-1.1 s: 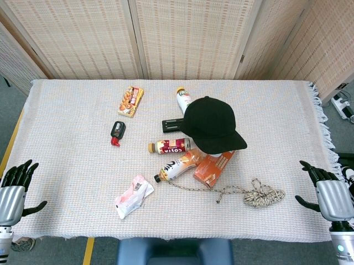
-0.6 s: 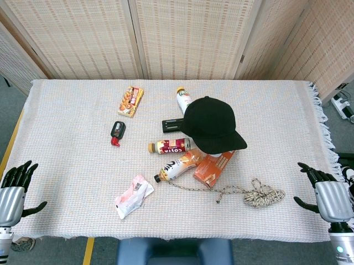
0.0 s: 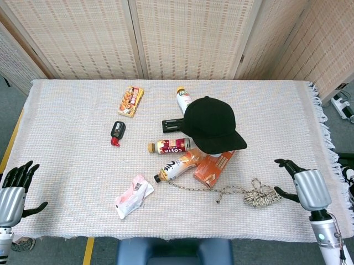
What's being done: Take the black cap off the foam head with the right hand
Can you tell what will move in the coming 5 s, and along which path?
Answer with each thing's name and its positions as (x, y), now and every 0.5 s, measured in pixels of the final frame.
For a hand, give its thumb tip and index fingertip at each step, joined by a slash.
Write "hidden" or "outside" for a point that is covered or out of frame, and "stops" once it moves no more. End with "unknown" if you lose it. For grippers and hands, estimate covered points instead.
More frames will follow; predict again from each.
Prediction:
black baseball cap: (212, 125) (212, 125) (212, 125) (212, 120) (220, 104) (228, 88) (258, 106) (264, 140) (257, 146) (263, 153) (262, 161)
left robot hand: (48, 203)/(39, 165) (47, 203)/(39, 166) (46, 204)/(40, 167) (46, 204)/(40, 167) (50, 203)/(44, 167) (51, 203)/(46, 166) (53, 203)/(48, 167) (54, 204)/(49, 168) (54, 205)/(49, 168) (52, 203)/(46, 166) (51, 202)/(44, 165)
right robot hand: (274, 187)/(275, 161) (248, 161)/(246, 132) (233, 150)/(232, 128) (238, 137)/(236, 128) (247, 118)/(245, 106) (251, 98)/(249, 83) (280, 115)/(278, 99) (286, 149)/(283, 134) (273, 160)/(271, 142) (280, 179)/(283, 139) (298, 196)/(304, 158)

